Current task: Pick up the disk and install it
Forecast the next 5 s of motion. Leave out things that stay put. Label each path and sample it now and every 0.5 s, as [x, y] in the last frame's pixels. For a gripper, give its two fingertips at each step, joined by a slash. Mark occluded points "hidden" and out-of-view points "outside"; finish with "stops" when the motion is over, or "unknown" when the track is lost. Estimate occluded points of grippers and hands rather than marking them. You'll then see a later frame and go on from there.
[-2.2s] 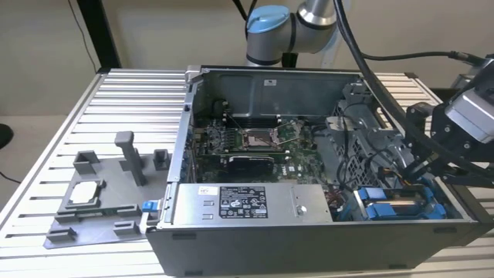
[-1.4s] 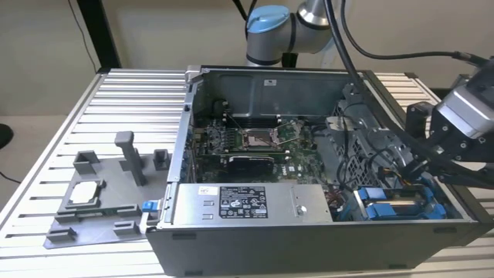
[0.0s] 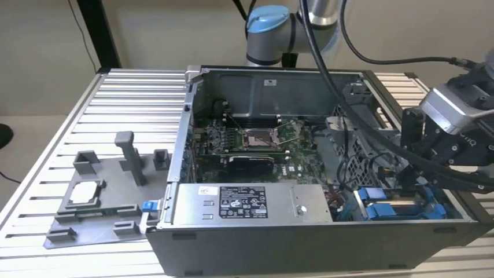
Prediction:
gripper: [392, 151]/[434, 201] [387, 154]/[429, 204] [389, 154]/[428, 205] [392, 155]/[430, 205] [397, 156]/[436, 206] [394, 156]/[432, 206] [390, 156]/[427, 206] [390, 156]/[429, 206] [390, 157]/[429, 206] [383, 159]/[421, 208] [383, 161]/[418, 211]

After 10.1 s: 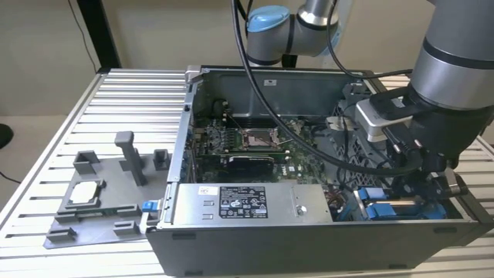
black drive cable: [385, 167] [385, 166] [385, 166] [386, 165] [386, 165] [387, 165] [388, 163] [389, 161] [391, 159] stops
gripper: [389, 162]/[422, 210] [388, 160]/[421, 207] [387, 159]/[420, 206] [387, 159]/[420, 206] [388, 158]/[421, 205] [389, 157]/[422, 204] [389, 157]/[422, 204] [391, 153]/[425, 200] [394, 149]/[430, 197] [413, 184]/[413, 184] [419, 193]/[419, 193]

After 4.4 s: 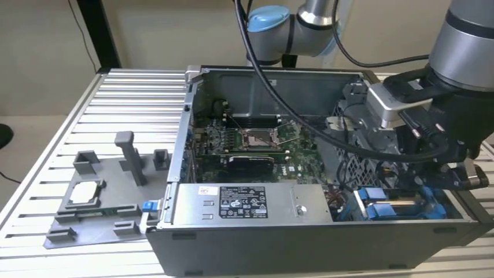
black drive cable: [392, 160] [394, 160] [395, 160] [397, 160] [399, 160] [400, 161] [402, 161] stops
gripper: [412, 183]/[412, 183] [418, 193]/[418, 193] [414, 186]/[414, 186] [412, 183]/[412, 183] [400, 149]/[430, 205] [403, 153]/[432, 210] [411, 152]/[440, 210] [423, 152]/[454, 209] [432, 152]/[463, 208] [428, 154]/[459, 210] [417, 153]/[445, 208]

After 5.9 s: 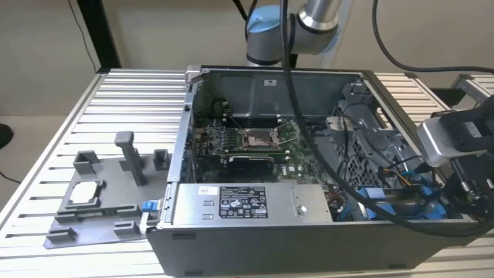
gripper: [420, 154]/[447, 209] [426, 153]/[453, 208] [428, 154]/[456, 211] [429, 153]/[455, 210] [430, 156]/[456, 214] [423, 157]/[448, 216] [429, 159]/[454, 220] [437, 161]/[462, 222] [433, 156]/[455, 216] [432, 155]/[452, 214] [427, 155]/[446, 212]

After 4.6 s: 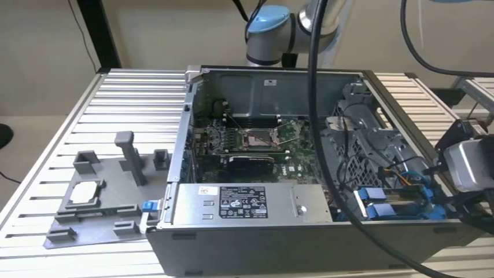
gripper: [431, 155]/[451, 214] [425, 154]/[445, 211] [423, 150]/[441, 206] [426, 144]/[445, 201] [426, 144]/[445, 201] [427, 147]/[446, 203] [427, 147]/[445, 203] [429, 143]/[448, 200] [429, 143]/[449, 200] [429, 142]/[448, 199] [431, 138]/[450, 195]

